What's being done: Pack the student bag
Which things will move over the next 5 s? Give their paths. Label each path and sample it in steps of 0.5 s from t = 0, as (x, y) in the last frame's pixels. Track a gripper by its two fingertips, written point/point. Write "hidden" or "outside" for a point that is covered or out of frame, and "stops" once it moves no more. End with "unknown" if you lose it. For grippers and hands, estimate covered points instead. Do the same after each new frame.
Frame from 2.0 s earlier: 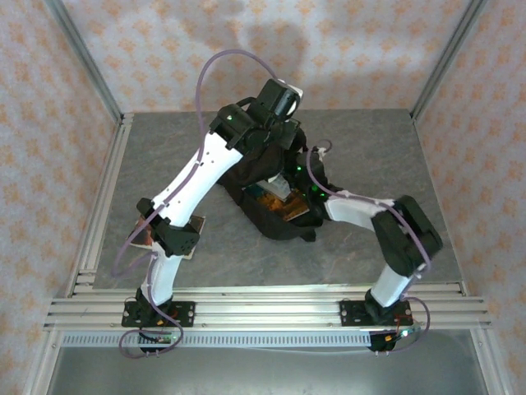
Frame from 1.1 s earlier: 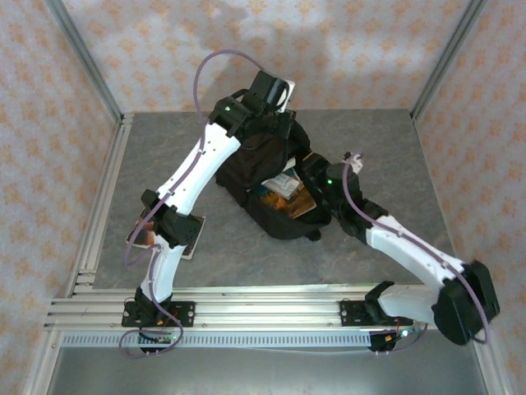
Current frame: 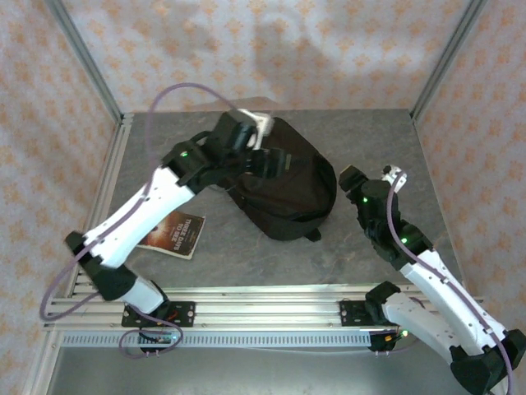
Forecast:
Three Days to See book: (168, 234) (168, 234) (178, 230) (206, 232) (216, 240) stops
robot's left gripper: (258, 152)/(283, 158) (170, 218)/(190, 204) (178, 229)/(195, 216) (219, 232)/(237, 228) (208, 239)/(221, 235) (189, 249)/(197, 243) stops
robot's right gripper: (352, 169)/(369, 183) (300, 192)/(320, 198) (276, 204)/(297, 205) (268, 203)/(288, 205) (260, 203)/(277, 202) (226, 210)/(240, 207) (219, 217)/(236, 211) (227, 209)/(236, 205) (219, 200)/(224, 199) (218, 220)/(231, 214) (215, 226)/(227, 220)

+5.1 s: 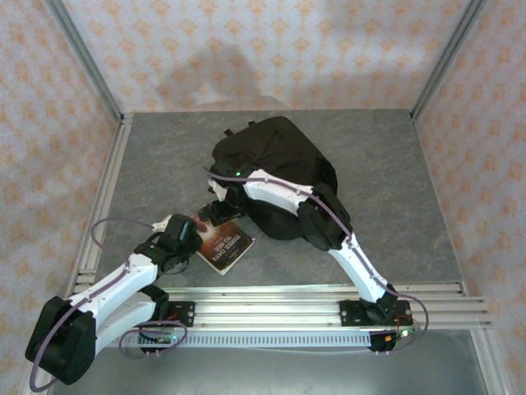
Three Days to See book: (219, 239) (218, 242) (216, 244) (213, 244) (211, 245) (240, 200) (261, 186) (271, 180) (274, 182) (276, 185) (276, 185)
robot's left gripper: (190, 245)/(196, 240) (189, 245)/(195, 240) (186, 246)/(192, 241) (186, 247)/(192, 242) (185, 247)/(193, 240) (183, 234)/(201, 220) (224, 178)/(245, 180) (251, 170)/(268, 184) (262, 174)/(270, 190) (263, 165)/(267, 173) (266, 173)/(267, 174)
robot's right gripper: (216, 225)/(228, 221) (221, 226)/(229, 225) (222, 228)/(229, 228) (218, 225)/(224, 226) (214, 233)/(217, 234) (240, 192)/(242, 191) (268, 183)/(270, 182) (282, 173)/(282, 172) (286, 177)/(287, 176) (290, 181)/(290, 180) (293, 182)/(294, 181)

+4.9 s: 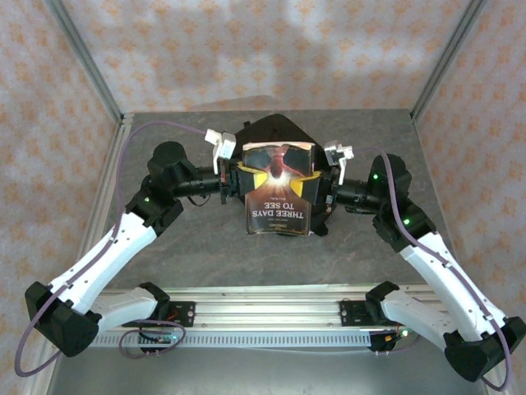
Three Days to See book: (279, 188) (265, 173) (252, 158) (247, 153) (277, 161) (326, 175) (370, 187) (388, 191) stops
robot's left gripper: (266, 174)/(266, 175) (254, 156)/(255, 156) (227, 150)/(227, 148) (227, 151)/(228, 149) (231, 152)/(231, 150) (257, 151)/(274, 143) (268, 156)/(292, 165) (287, 180)/(307, 200) (300, 189)/(318, 209) (302, 196)/(312, 207) (288, 184)/(288, 185)
robot's right gripper: (292, 183)/(293, 182) (309, 157)/(327, 157) (299, 150)/(305, 167) (277, 151)/(277, 160) (275, 159)/(275, 159) (328, 170)/(329, 171) (379, 193)/(381, 194) (394, 198)/(396, 199) (392, 199)/(394, 200) stops

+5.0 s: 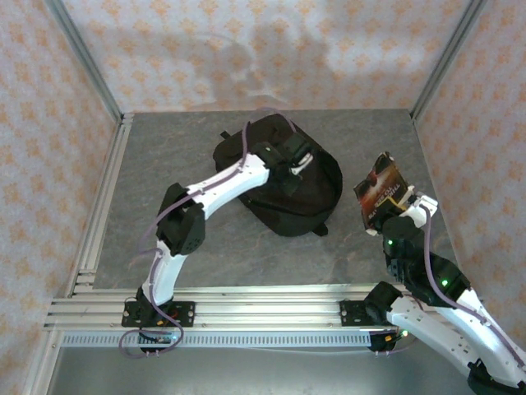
black backpack: (279, 174) (279, 174) (274, 171) (265, 167) (265, 168) (265, 168) (266, 168) (271, 172) (275, 174) stops
Three Days to See book: (385, 193) (378, 193) (367, 189) (344, 181) (307, 177) (288, 170) (278, 173) hidden hidden hidden hidden
robot's left gripper: (287, 183)/(288, 184) (274, 155)/(290, 166) (279, 158)/(280, 158) (264, 142)/(265, 142) (266, 141)/(267, 141) (267, 140)/(267, 140) (268, 144)/(268, 143) (271, 148)/(271, 148) (272, 156)/(286, 152) (208, 166)/(222, 157) (199, 175)/(211, 163)
robot's right gripper: (389, 199)/(391, 200) (384, 198)/(386, 199) (375, 193)/(378, 194) (356, 183)/(358, 184) (320, 176)/(321, 178) (302, 166)/(303, 167) (281, 165)/(291, 178) (330, 176)/(341, 186) (334, 179)/(343, 184) (260, 212)/(274, 198) (251, 215)/(259, 196)

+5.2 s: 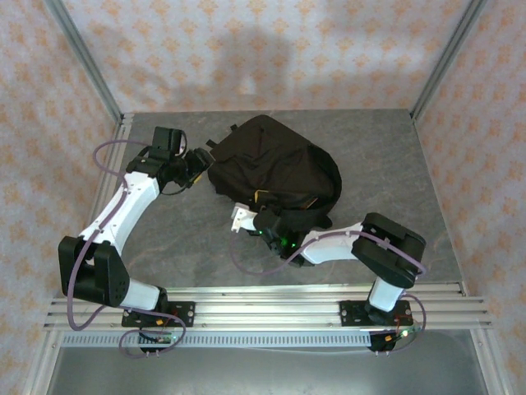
robot's left gripper: (200, 174)/(210, 162) (201, 173)/(211, 162) (202, 173)/(212, 161) (202, 173)/(212, 161) (204, 173)/(214, 161) (222, 183)/(236, 171) (235, 198)/(248, 184) (247, 184)/(247, 183) (246, 182)/(246, 182) (236, 182)/(236, 182) (233, 164)/(233, 164)
robot's right gripper: (250, 209)/(257, 193) (274, 197)/(281, 187) (281, 205)/(292, 187) (266, 213)/(271, 193) (263, 201)/(265, 194) (271, 197)/(271, 197) (276, 203)/(276, 203) (281, 201)/(281, 201) (298, 198)/(298, 198) (315, 195)/(315, 195) (289, 201)/(289, 201)

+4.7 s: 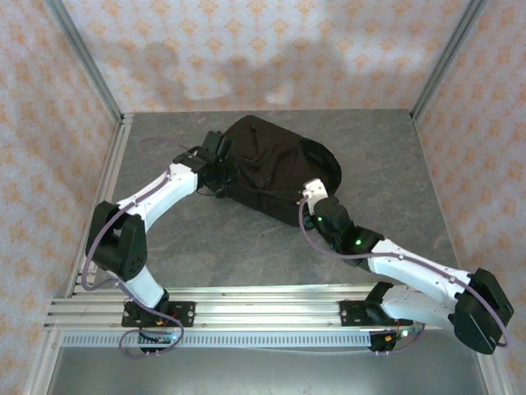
black backpack: (276, 170) (271, 167) (271, 167) (272, 167) (272, 167) (272, 167) (268, 167) (263, 167) (257, 169) stops
robot's left gripper: (232, 177)/(232, 177) (225, 168)/(234, 162) (242, 203)/(255, 194) (253, 203)/(263, 195) (259, 202)/(265, 199) (263, 197)/(263, 197) (254, 195)/(254, 195) (224, 185)/(224, 185) (213, 198)/(226, 188) (234, 215)/(246, 206) (244, 213)/(244, 213)
robot's right gripper: (307, 197)/(307, 197) (281, 204)/(281, 204) (288, 201)/(288, 201) (294, 203)/(294, 203) (295, 202)/(295, 202) (303, 202)/(303, 202) (313, 198)/(313, 198) (289, 202)/(289, 202) (269, 209)/(269, 209) (268, 208)/(268, 208) (272, 209)/(272, 209)

